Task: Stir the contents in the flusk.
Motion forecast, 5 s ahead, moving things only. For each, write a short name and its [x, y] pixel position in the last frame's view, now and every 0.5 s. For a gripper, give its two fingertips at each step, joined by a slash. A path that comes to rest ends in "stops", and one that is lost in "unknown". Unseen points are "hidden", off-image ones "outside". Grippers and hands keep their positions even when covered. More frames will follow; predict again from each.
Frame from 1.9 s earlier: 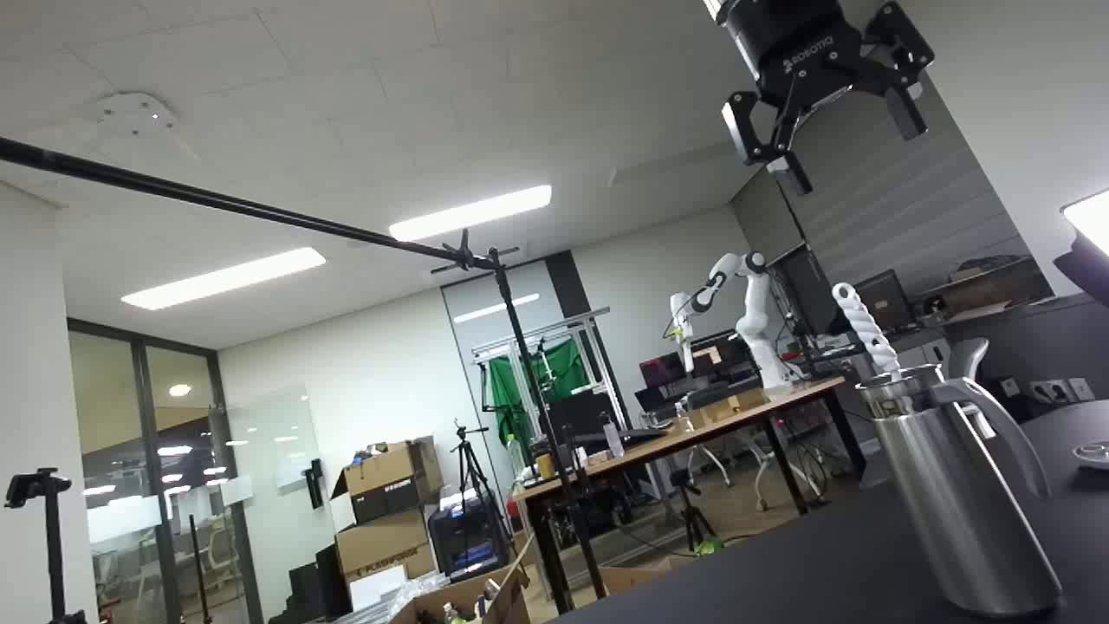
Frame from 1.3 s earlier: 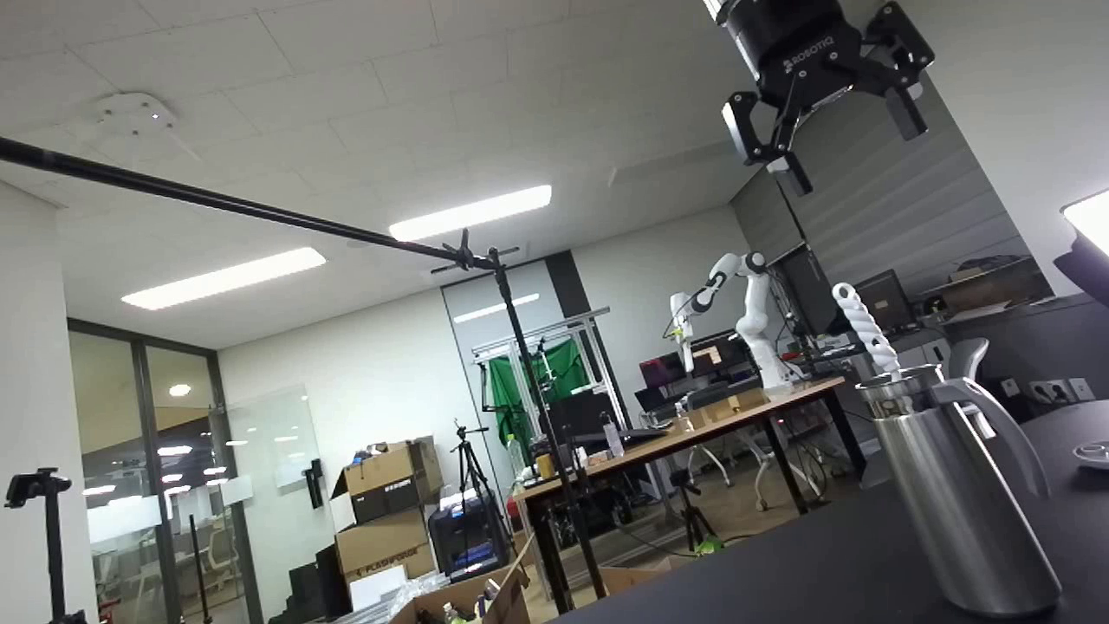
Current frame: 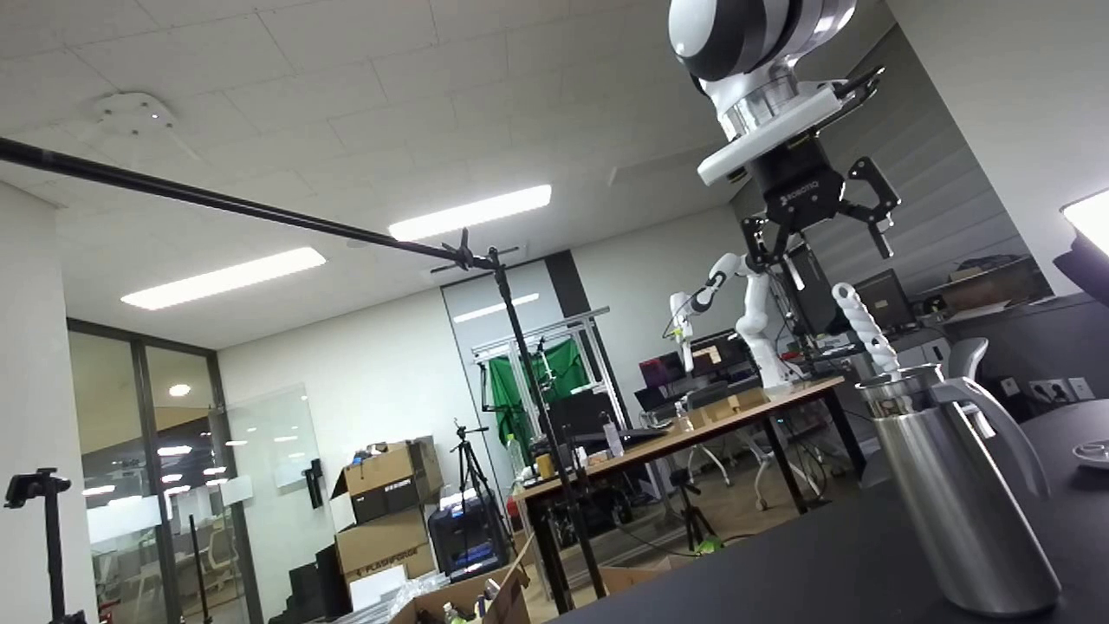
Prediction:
white bottle brush with blue head: [915, 430] [916, 430] [936, 426] [940, 425] [941, 425] [941, 425] [953, 422] [924, 400] [902, 378] [890, 359] [921, 406]
gripper: [883, 258]/[801, 288] [896, 300]/[832, 322] [908, 325]/[884, 334] [899, 334]/[891, 337] [926, 302]/[872, 327] [952, 286]/[890, 315] [935, 303]/[917, 311] [906, 296]/[890, 304] [830, 232]/[816, 240] [837, 228]/[824, 236] [902, 312]/[886, 320]

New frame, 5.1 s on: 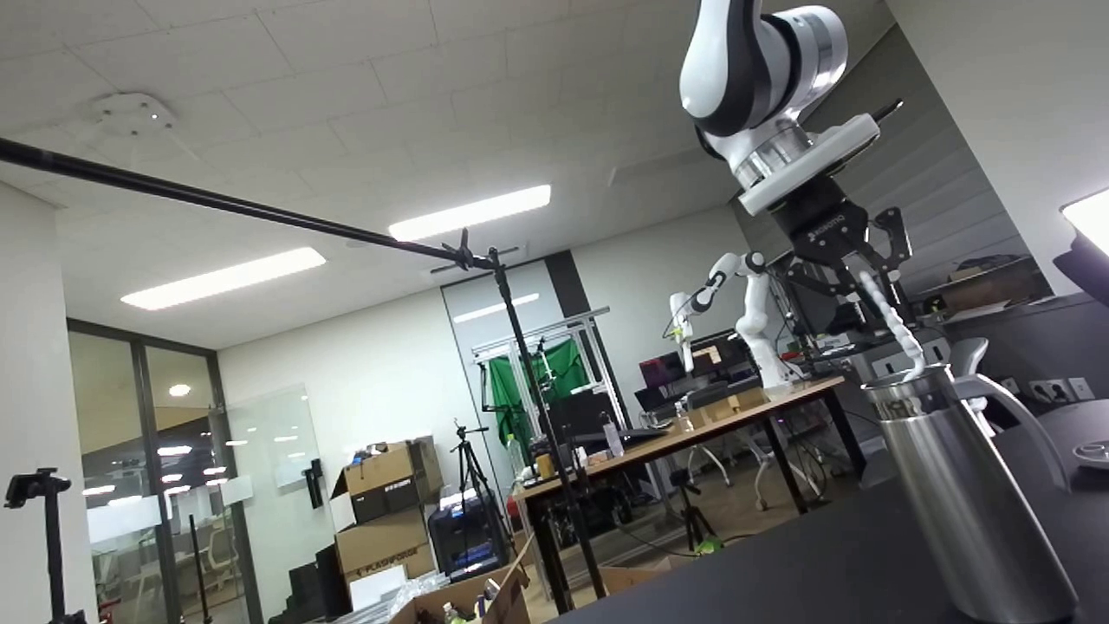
white bottle brush with blue head: [927, 414] [859, 299] [869, 289] [884, 286] [901, 291] [920, 314] [938, 338] [906, 263] [936, 354] [951, 369] [963, 396]
stainless steel flask with handle: [970, 489] [970, 489] [986, 488] [1003, 488] [1016, 487] [1020, 486] [1024, 485] stops
gripper: [894, 308]/[879, 315] [815, 189]/[802, 197] [861, 234]/[846, 242] [898, 278]/[883, 287] [827, 164]/[814, 173] [864, 258]/[849, 265] [909, 251]/[895, 260] [850, 154]/[837, 163] [879, 247]/[864, 254] [914, 284]/[898, 291] [844, 161]/[830, 169]

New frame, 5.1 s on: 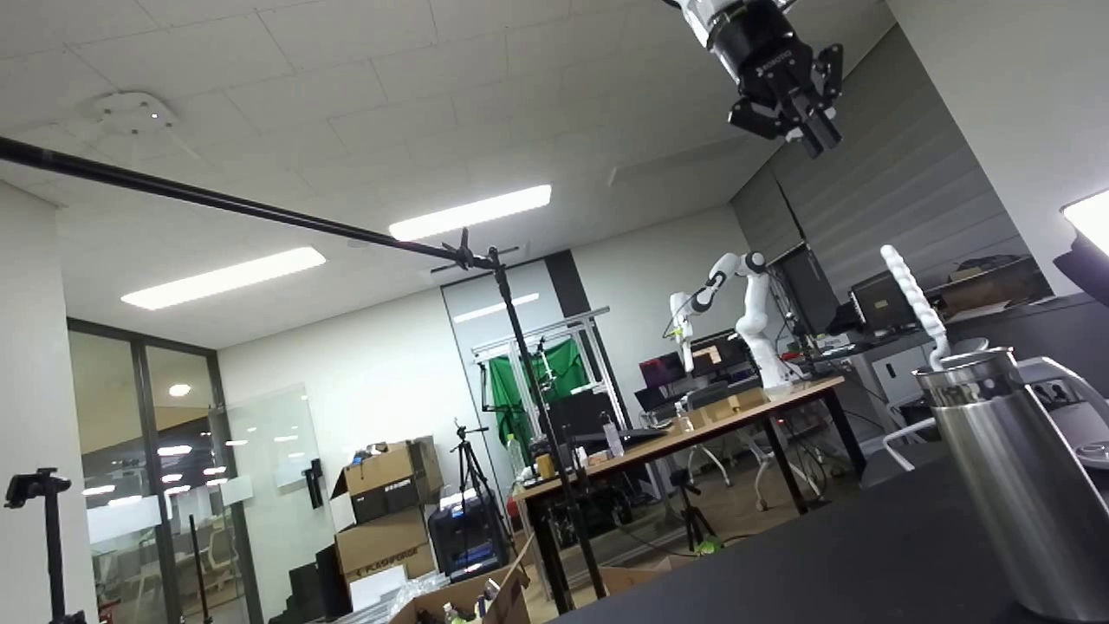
white bottle brush with blue head: [965, 400] [999, 410] [1002, 411] [1002, 411] [1002, 411] [1002, 411] [1002, 411] [1000, 412] [981, 395] [916, 309] [861, 247]
stainless steel flask with handle: [1031, 485] [1031, 485] [1031, 485] [1031, 485] [1031, 485] [1031, 485] [1031, 485] [1031, 485] [1017, 482] stops
gripper: [833, 146]/[819, 154] [785, 80]/[770, 89] [851, 106]/[798, 138] [960, 172]/[876, 217] [995, 222]/[906, 260] [986, 255]/[906, 278] [996, 283]/[925, 299] [985, 311]/[955, 317] [959, 293]/[944, 296] [877, 212]/[864, 216] [782, 128]/[771, 133]

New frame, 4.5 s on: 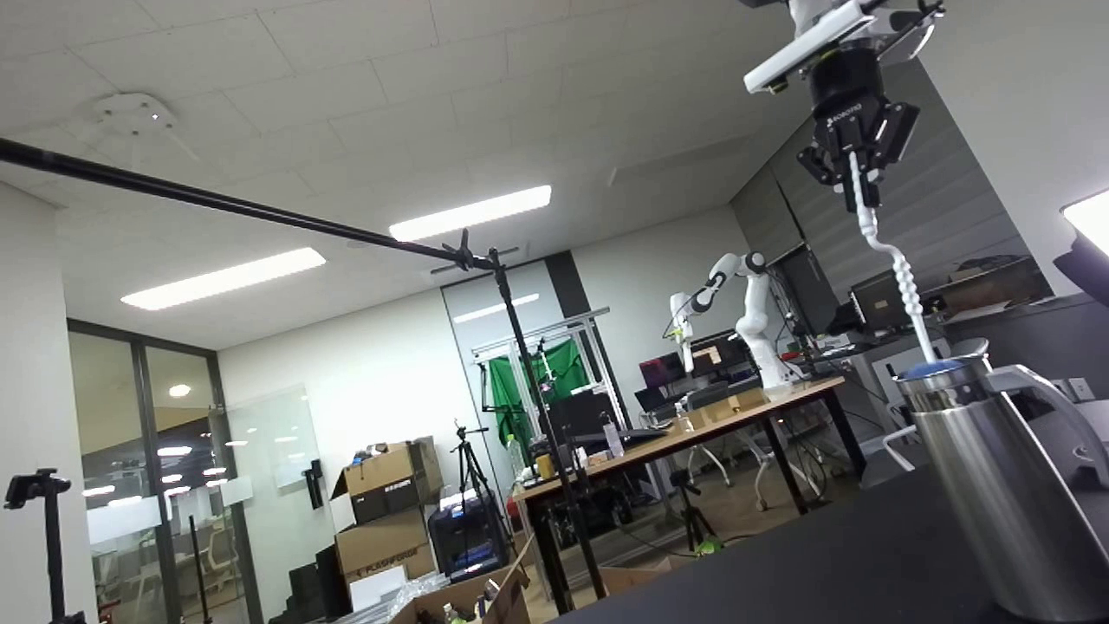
white bottle brush with blue head: [911, 303] [858, 243] [804, 183] [844, 185] [906, 195] [954, 220] [999, 248] [1044, 285] [1086, 351] [1104, 385] hidden
gripper: [870, 207]/[858, 211] [778, 123]/[767, 127] [768, 89]/[756, 93] [808, 102]/[795, 108] [860, 110]/[846, 117] [889, 140]/[874, 147] [915, 144]/[900, 152] [1000, 183]/[985, 191] [1049, 262]/[1034, 269] [1068, 294]/[1052, 301] outside/[1102, 324]

